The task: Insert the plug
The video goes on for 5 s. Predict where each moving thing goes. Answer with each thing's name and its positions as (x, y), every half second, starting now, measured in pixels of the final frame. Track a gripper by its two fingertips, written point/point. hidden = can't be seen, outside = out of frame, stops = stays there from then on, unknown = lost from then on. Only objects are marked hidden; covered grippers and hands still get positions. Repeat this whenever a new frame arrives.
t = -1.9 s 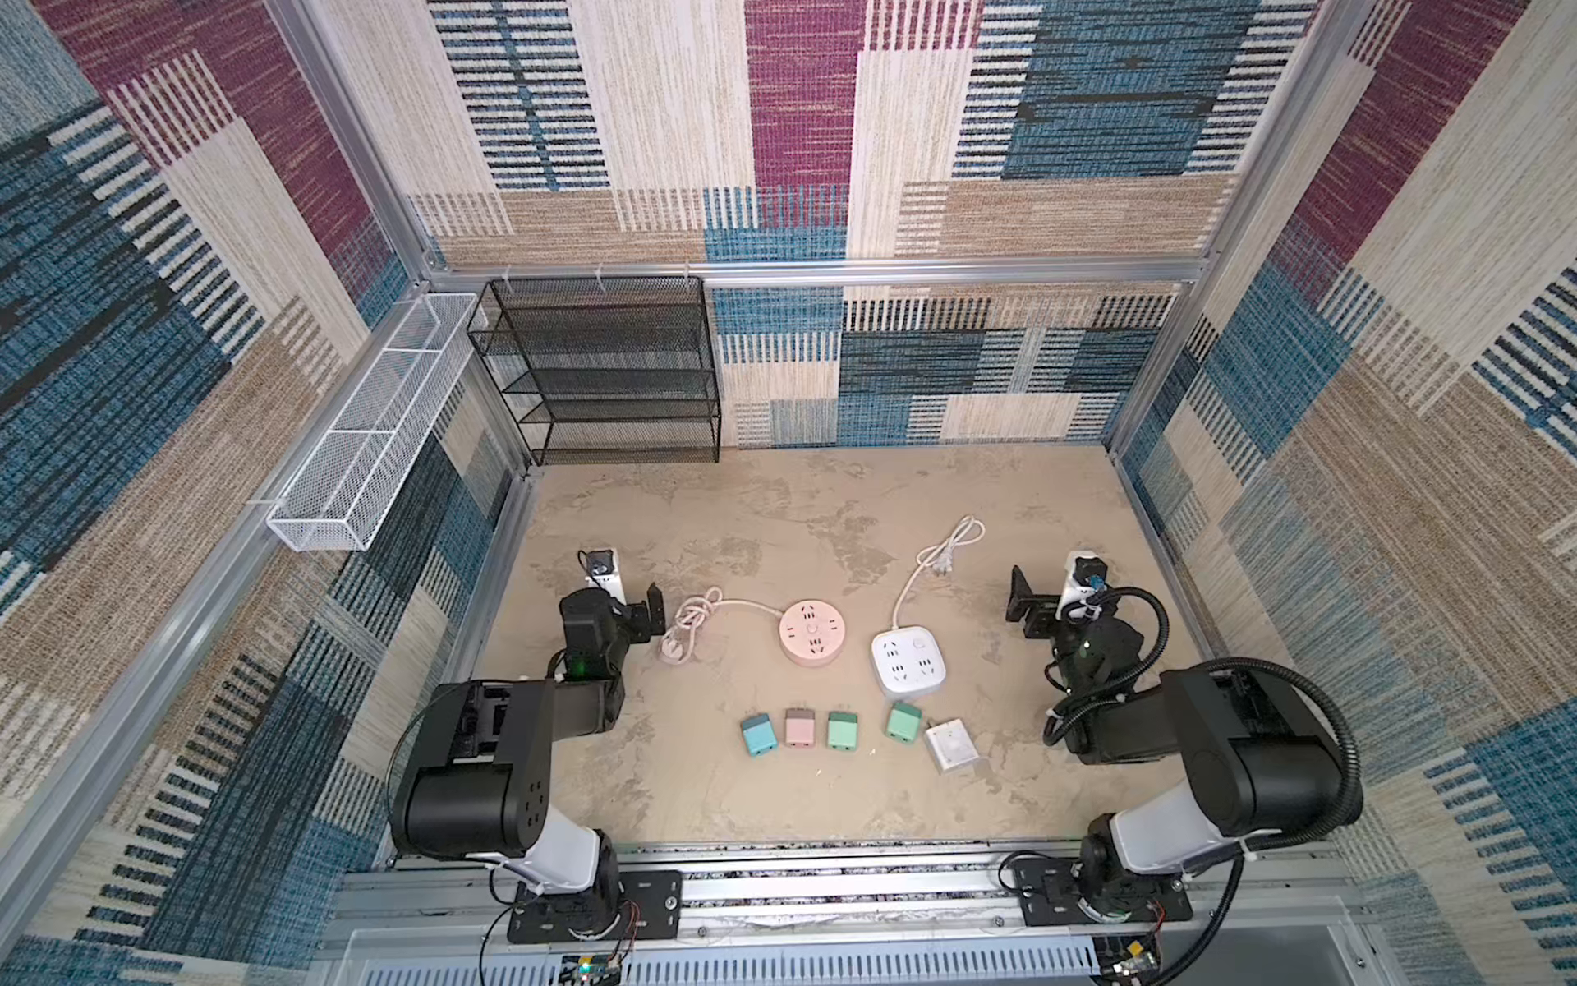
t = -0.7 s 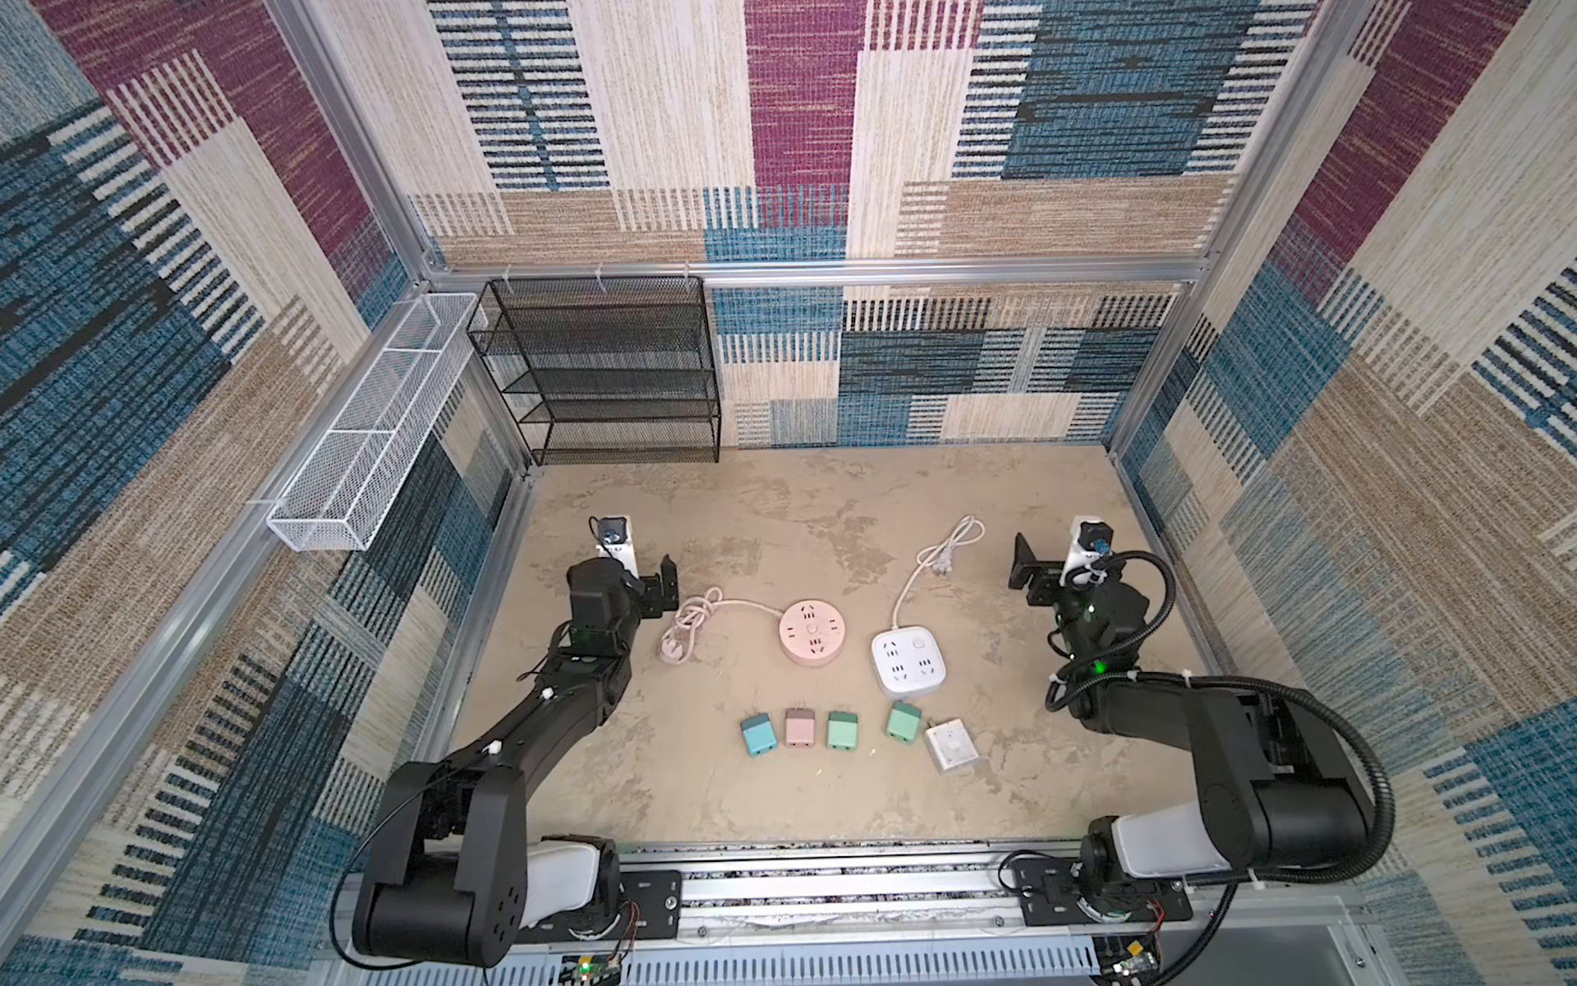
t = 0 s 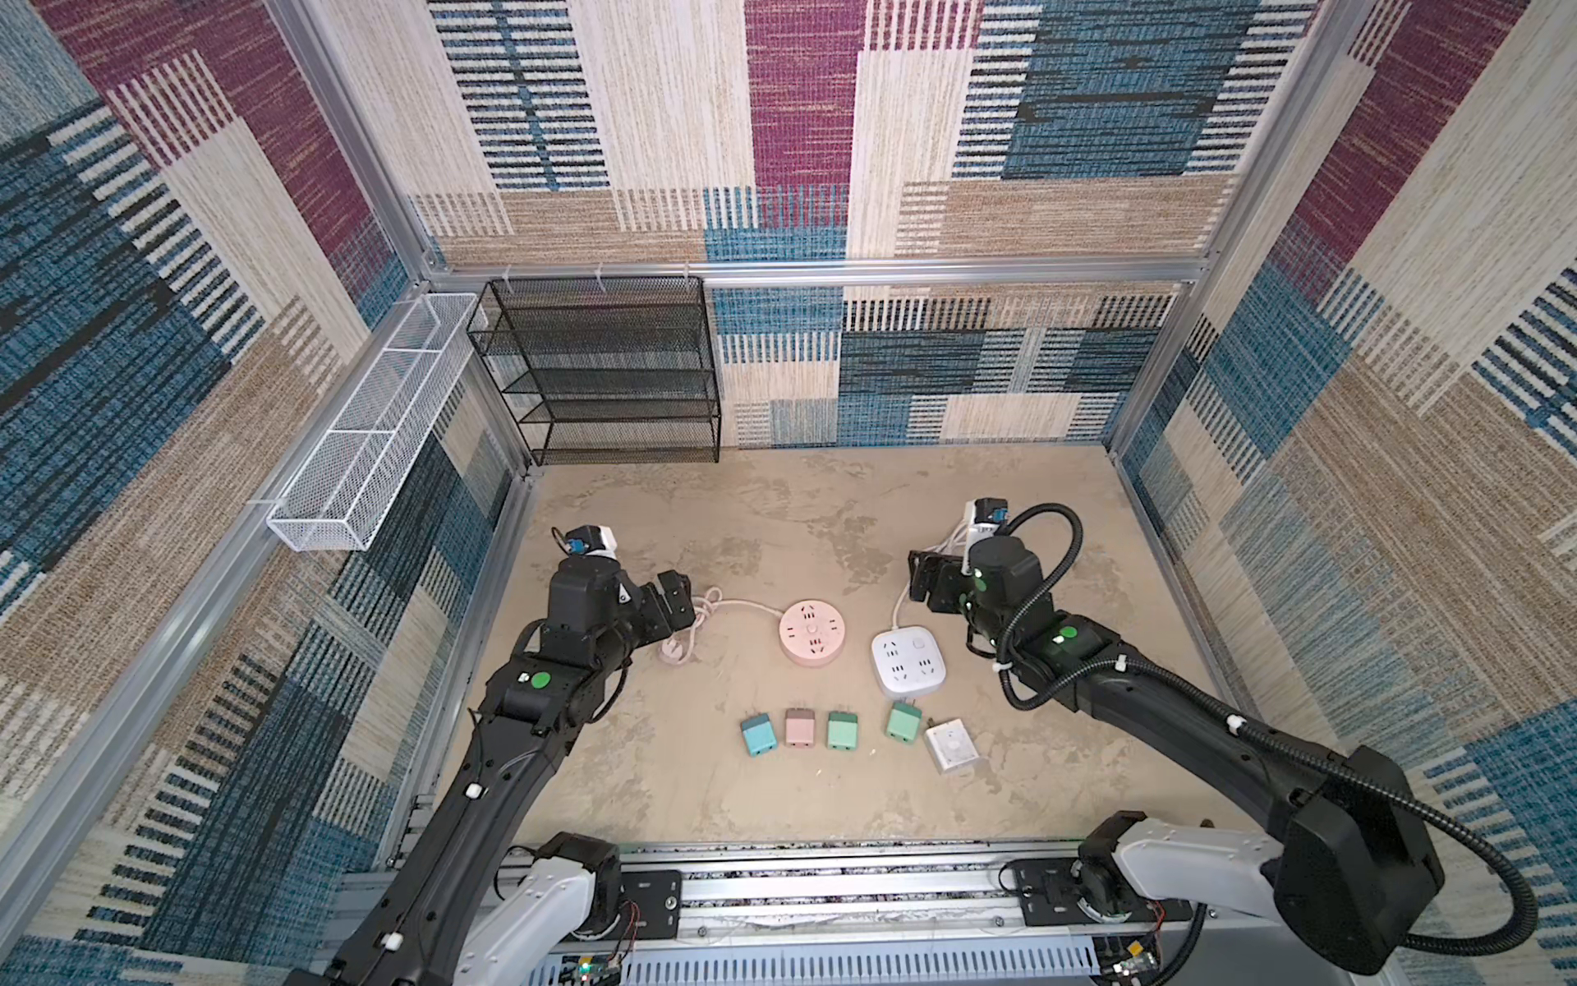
teal plug adapter: (759, 735) (759, 735) (759, 735) hidden hidden hidden (784, 700) (795, 698) (810, 698) stops
robot's left gripper: (624, 605)/(686, 582) (653, 663)/(712, 640) (645, 681)/(703, 654) (636, 692)/(688, 658) (639, 694)/(690, 659) (641, 697)/(690, 663) (674, 683)/(713, 654) (714, 664)/(751, 647) (741, 677)/(779, 664) (767, 677)/(800, 666) (795, 689)/(814, 682)
robot's right gripper: (908, 557)/(963, 562) (836, 667)/(886, 661) (772, 714)/(813, 701) (749, 735)/(780, 721) (742, 745)/(774, 730) (747, 747)/(771, 735) (767, 730)/(790, 713) (797, 716)/(817, 695) (816, 716)/(836, 695) (809, 718)/(828, 697) (801, 712)/(819, 689)

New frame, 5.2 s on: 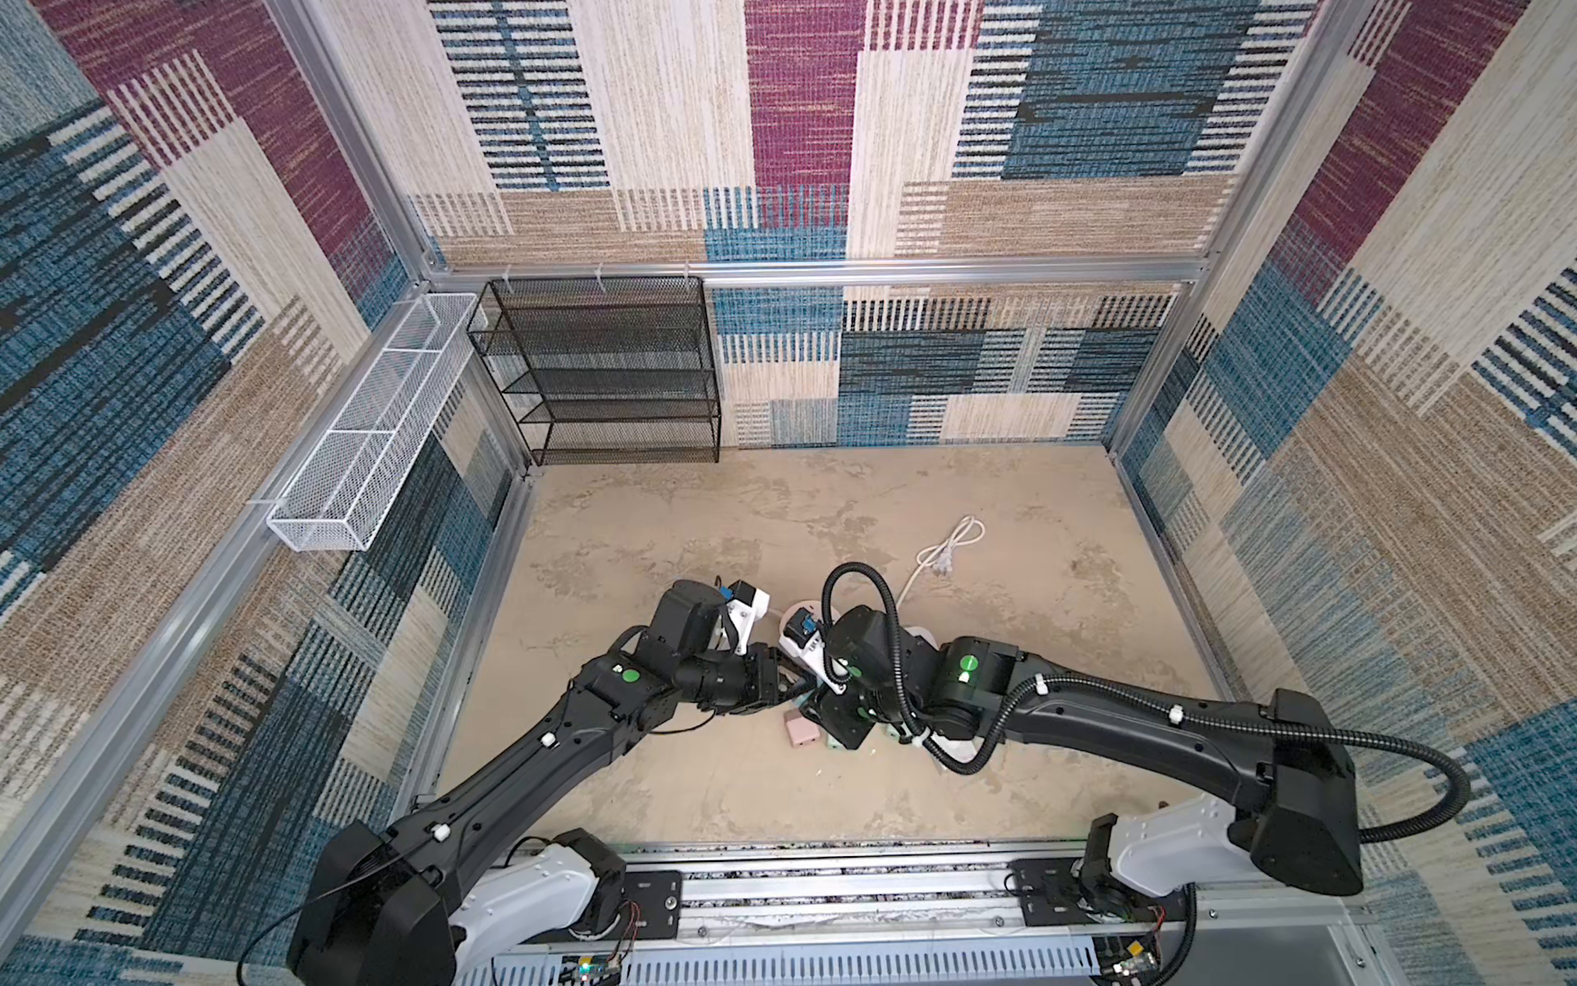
teal plug adapter: (808, 695) hidden (803, 646) (810, 618) (815, 612) (816, 611) (816, 610) (816, 612) (812, 588) (793, 547) hidden
robot's left gripper: (800, 689)/(815, 684) (806, 689)/(820, 683) (786, 645)/(793, 633) (799, 619)/(798, 605) (805, 618)/(802, 603) (805, 616)/(802, 602) (805, 618)/(802, 603) (806, 626)/(803, 609) (750, 596)/(778, 559) (671, 647)/(728, 622) (671, 667)/(728, 643)
robot's right gripper: (802, 712)/(820, 689) (802, 707)/(830, 674) (825, 656)/(863, 612) (832, 639)/(861, 599) (816, 630)/(841, 593) (808, 627)/(826, 595) (807, 629)/(819, 605) (807, 637)/(820, 612) (806, 598)/(825, 583) (783, 548)/(810, 546) (794, 593)/(820, 587)

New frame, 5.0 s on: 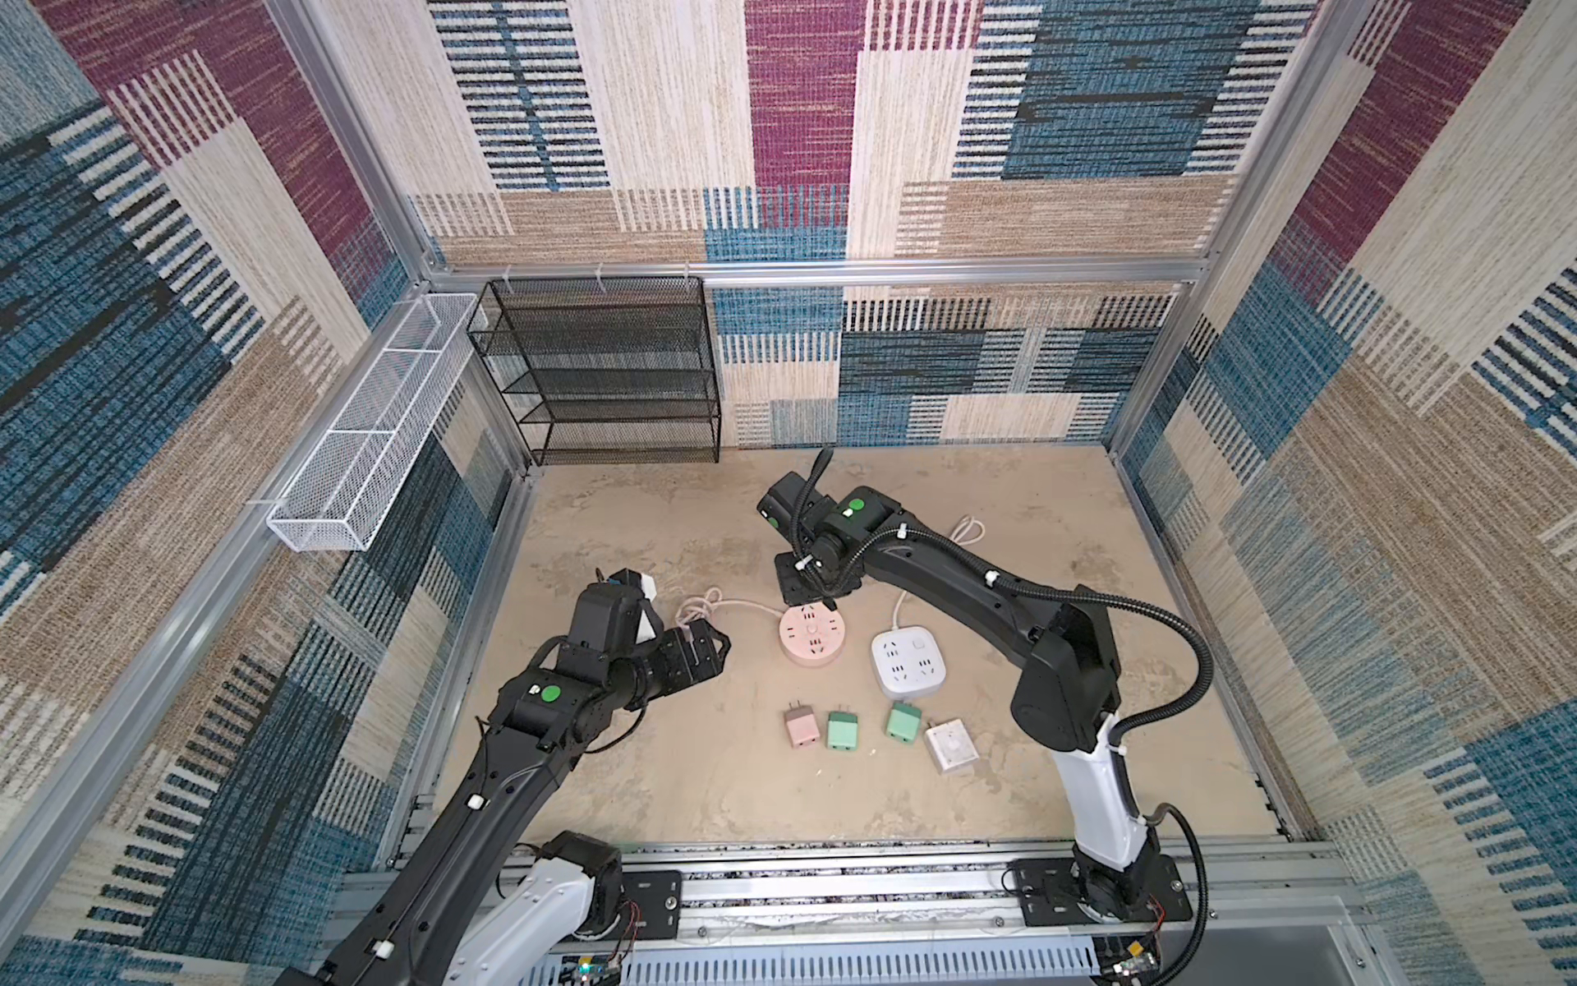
round pink power strip: (811, 631) (811, 631) (811, 631) (811, 631) (811, 631) (817, 627) (832, 612) (832, 606) (829, 607) (825, 609) hidden
robot's right gripper: (793, 591)/(819, 586) (799, 595)/(823, 590) (800, 604)/(824, 598) (800, 609)/(824, 603) (799, 610)/(823, 603) (800, 614)/(823, 607) (820, 589)/(843, 585) (819, 584)/(842, 581) (806, 585)/(838, 582) (812, 585)/(853, 582) (795, 670)/(840, 662)

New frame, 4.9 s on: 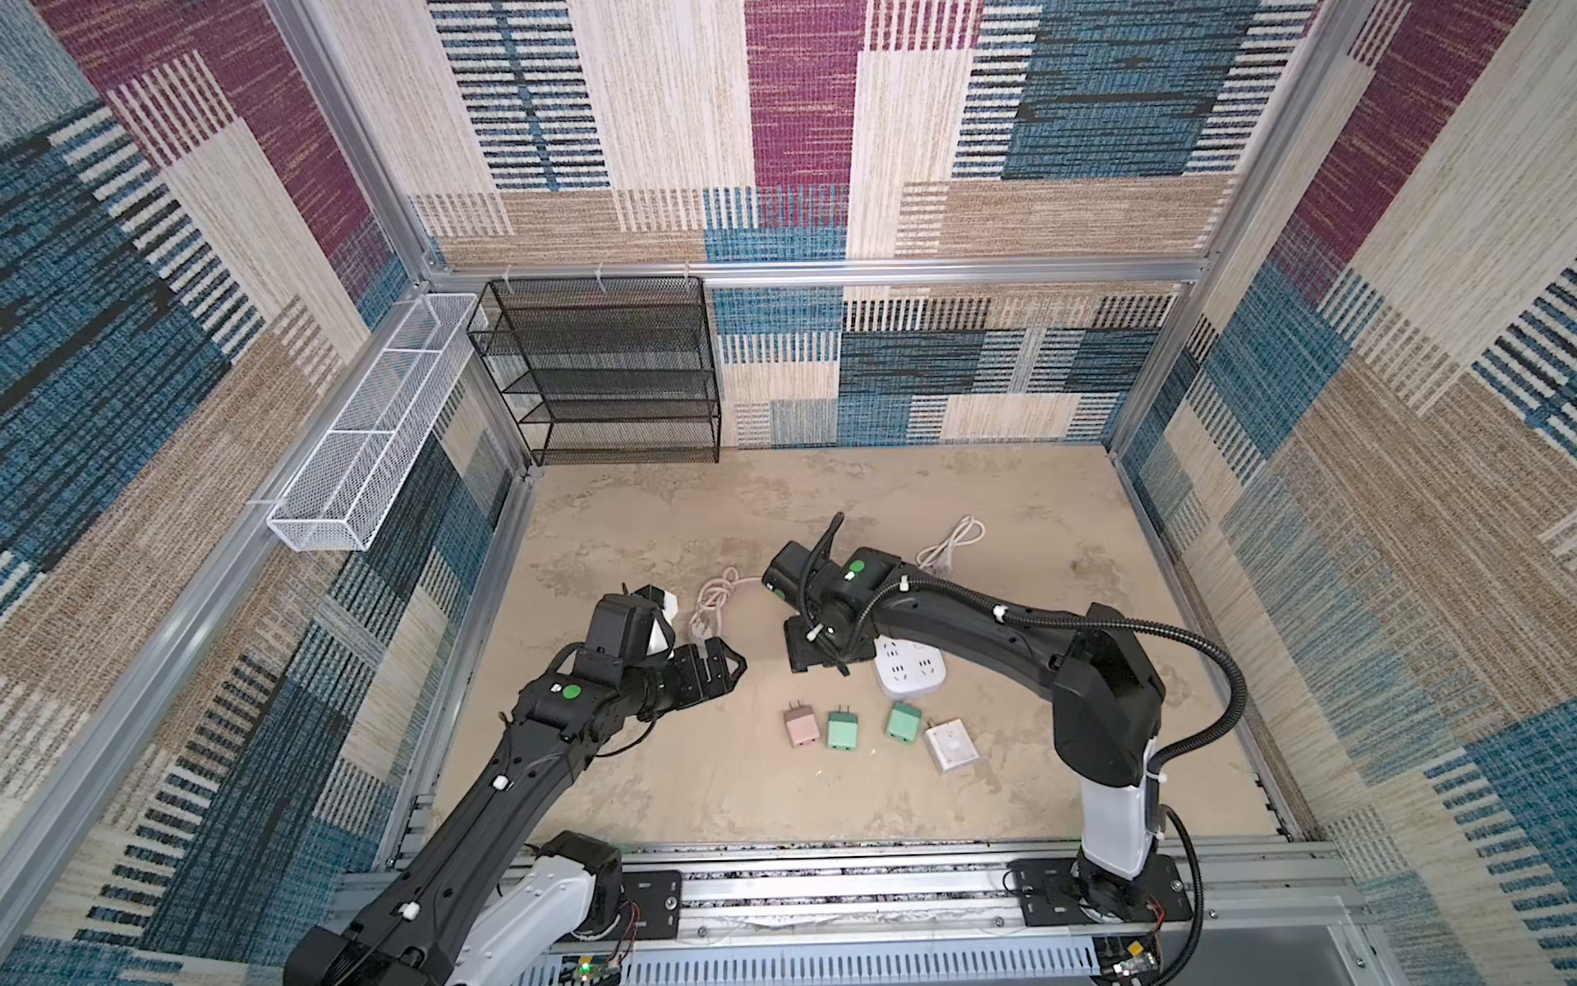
robot's left gripper: (690, 685)/(744, 664) (689, 697)/(748, 685) (695, 716)/(753, 702) (702, 713)/(758, 698) (704, 709)/(760, 695) (705, 713)/(760, 698) (713, 712)/(767, 698) (774, 690)/(810, 678) (783, 692)/(811, 680) stops
robot's right gripper: (799, 658)/(843, 651) (806, 670)/(850, 666) (822, 707)/(862, 706) (826, 725)/(863, 724) (832, 738)/(867, 736) (839, 744)/(866, 741) (837, 721)/(863, 711) (823, 703)/(845, 686) (814, 708)/(835, 689) (807, 707)/(827, 688) (801, 708)/(821, 689)

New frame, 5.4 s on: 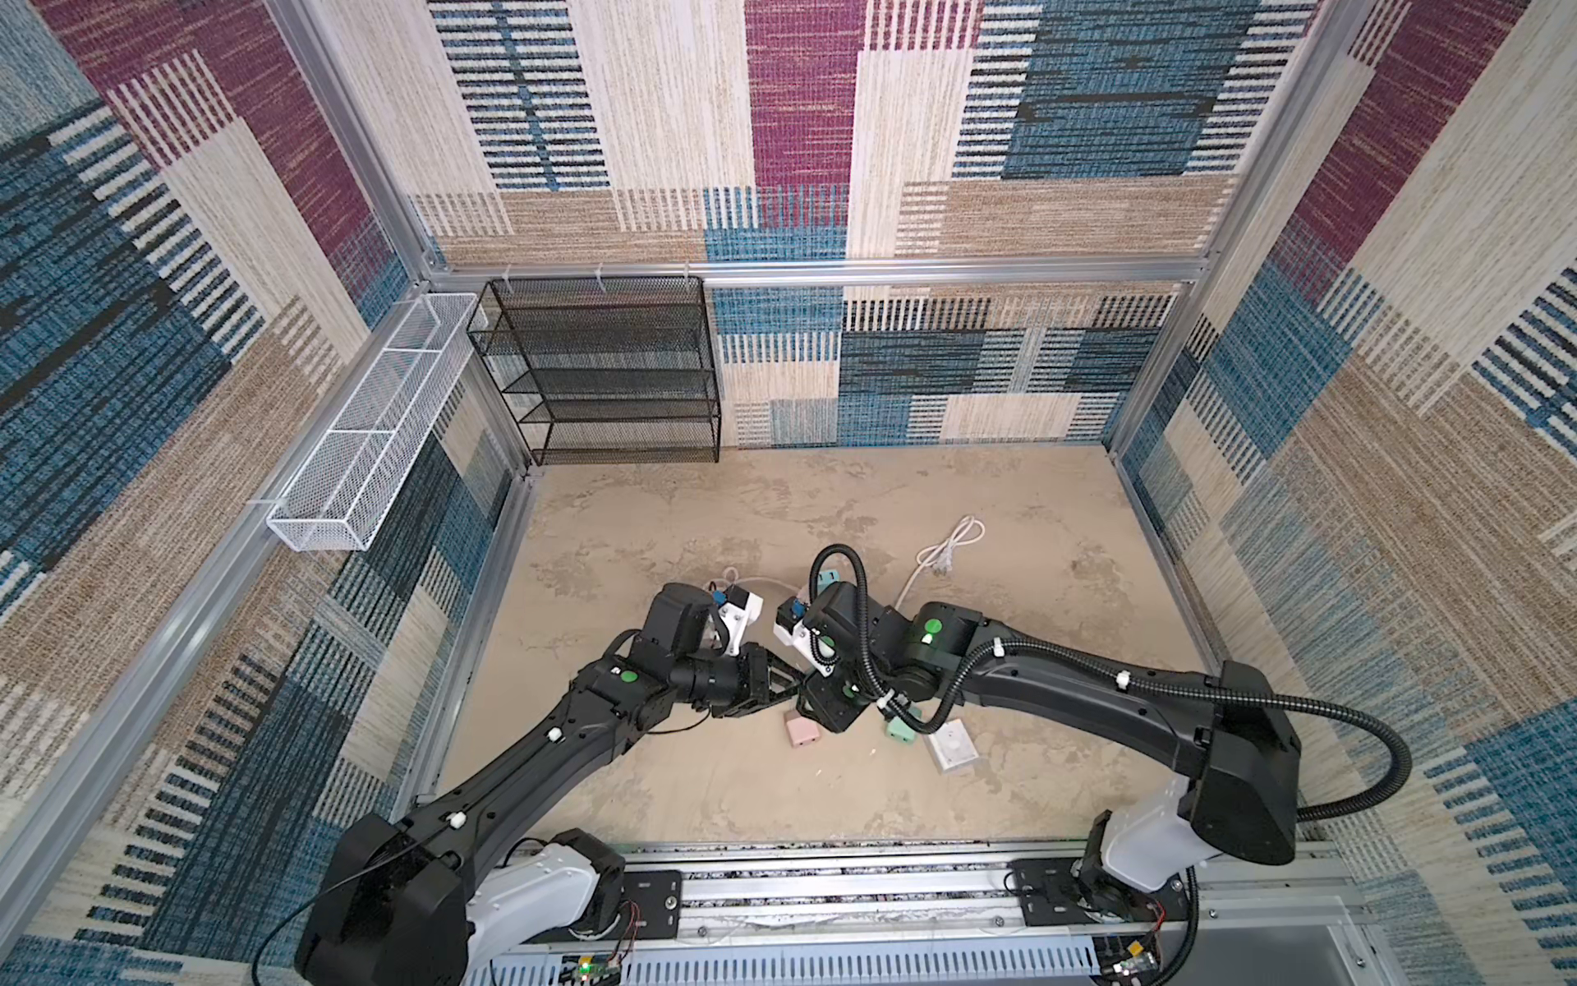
green plug adapter: hidden hidden (777, 623) (782, 598) (794, 584) (798, 577) (797, 574) (795, 576) (809, 569) (841, 567) (856, 567)
robot's left gripper: (798, 690)/(808, 685) (779, 670)/(790, 663) (758, 623)/(765, 614) (766, 598)/(769, 588) (784, 590)/(786, 581) (787, 585)/(788, 578) (787, 581)/(787, 573) (785, 597)/(788, 571) (725, 575)/(751, 550) (691, 652)/(744, 646) (696, 661)/(750, 656)
robot's right gripper: (799, 711)/(819, 691) (788, 687)/(831, 656) (828, 611)/(856, 607) (813, 595)/(828, 599) (808, 589)/(817, 597) (802, 584)/(807, 591) (801, 579)/(803, 582) (799, 582)/(803, 587) (811, 569)/(819, 573) (843, 570)/(856, 571) (850, 570)/(865, 569)

